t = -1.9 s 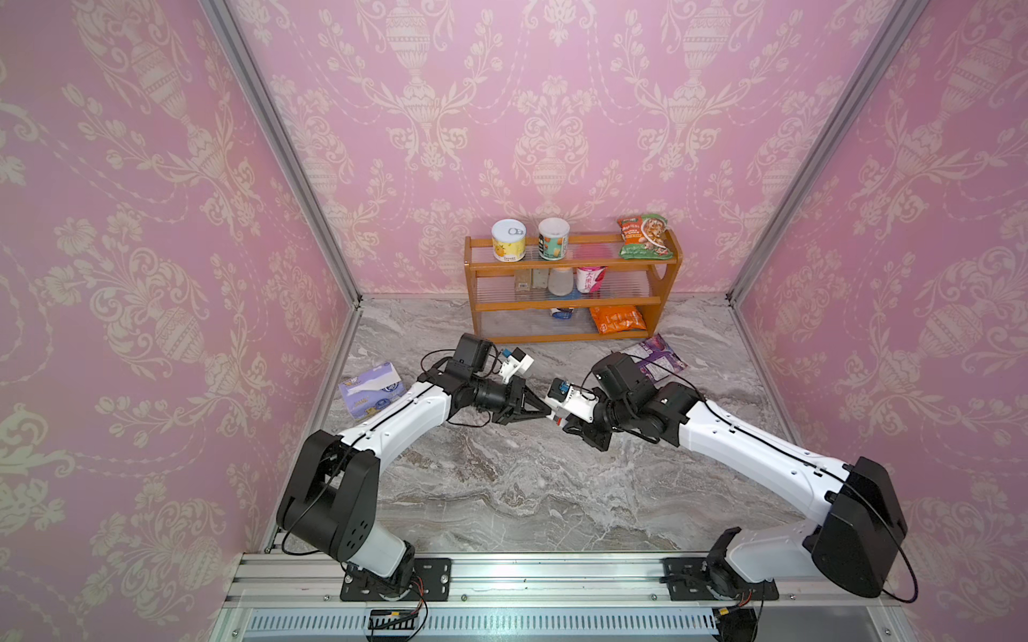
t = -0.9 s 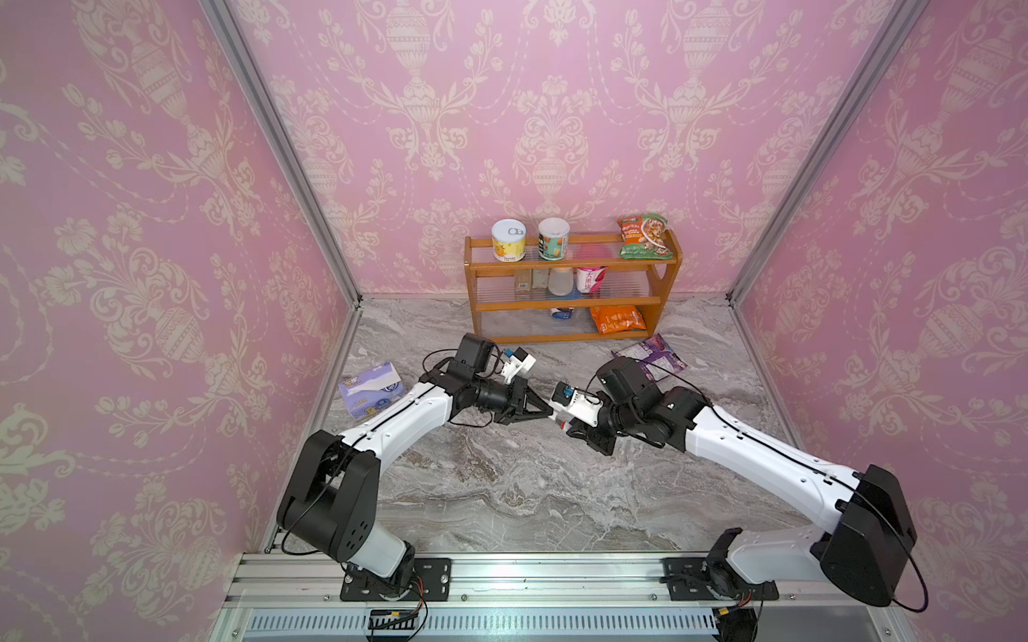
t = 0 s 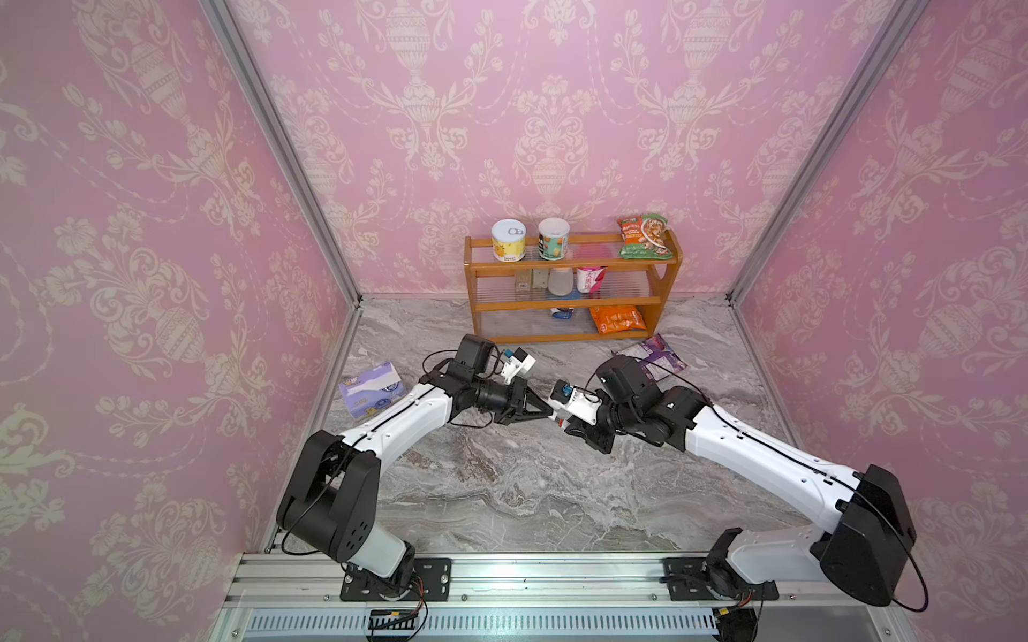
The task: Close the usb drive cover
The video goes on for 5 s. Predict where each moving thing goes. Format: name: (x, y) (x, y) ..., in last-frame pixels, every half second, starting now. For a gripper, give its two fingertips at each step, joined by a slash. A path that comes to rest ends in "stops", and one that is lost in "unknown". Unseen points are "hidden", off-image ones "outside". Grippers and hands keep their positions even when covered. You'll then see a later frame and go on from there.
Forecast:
small white USB drive: (557, 416) (556, 416) (556, 416) (557, 416) (558, 416) (559, 417) (561, 417) (568, 419) (577, 422) stops
robot's left gripper: (550, 414)/(552, 412) (550, 413)/(552, 412) (551, 413)/(552, 412) (550, 413)/(552, 412) (551, 412)/(552, 411) (551, 412)/(553, 411) (555, 417)/(557, 416) (561, 414)/(563, 413) (573, 424)/(575, 424) stops

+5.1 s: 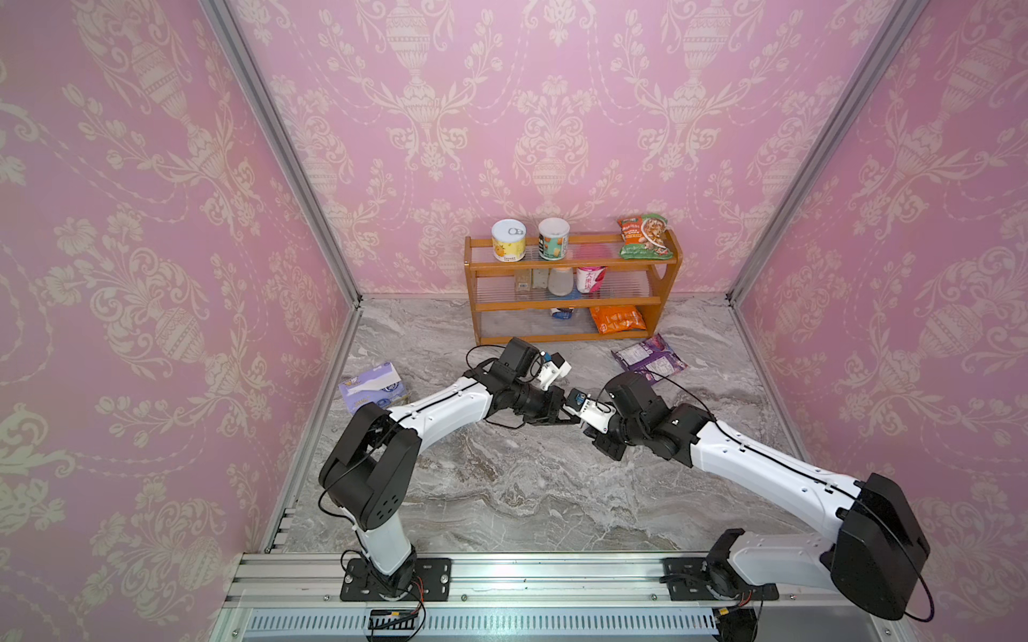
small white USB drive: (581, 424) (581, 424) (569, 413) (542, 398) (533, 406) (533, 412) (538, 419) stops
robot's left gripper: (580, 423)/(581, 423) (581, 425)/(585, 424) (559, 419)/(576, 415) (506, 388)/(526, 374) (455, 397)/(483, 379) (446, 399)/(474, 379) (446, 395)/(474, 376) (427, 381)/(459, 362) (374, 388)/(416, 378) (379, 393)/(418, 384) (390, 392)/(430, 387)
robot's right gripper: (583, 430)/(586, 424) (579, 425)/(582, 419) (573, 418)/(576, 412) (551, 408)/(554, 402) (537, 408)/(539, 403) (542, 419)/(544, 414) (543, 427)/(547, 417) (553, 405)/(573, 373) (672, 366)/(713, 369) (678, 360)/(721, 366) (658, 371)/(699, 372)

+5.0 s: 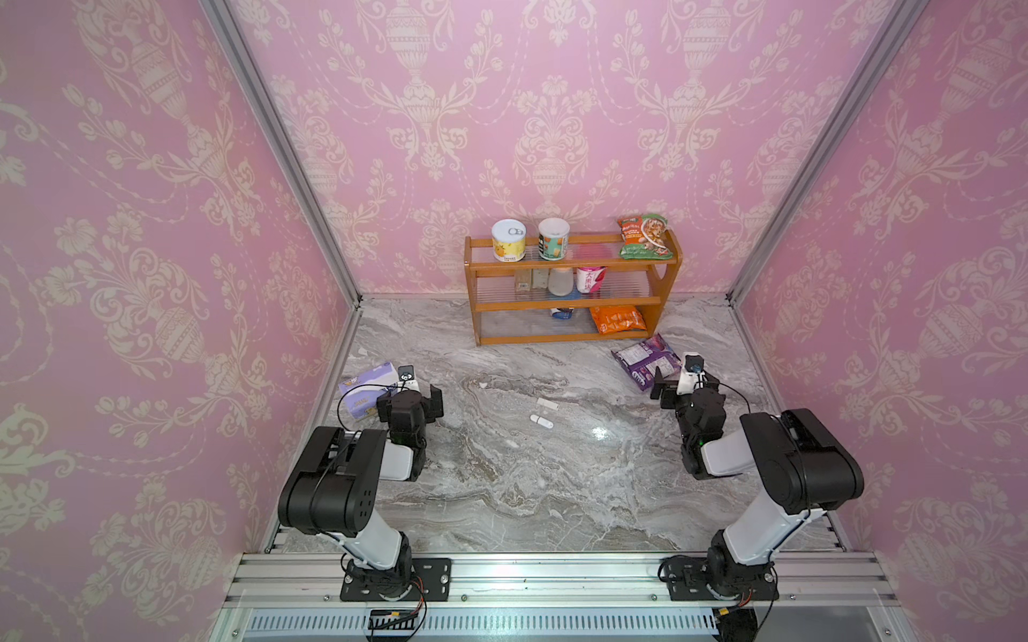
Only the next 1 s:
robot's right gripper: (659, 368)/(700, 369) (684, 359)/(727, 365) (660, 379)/(699, 381)

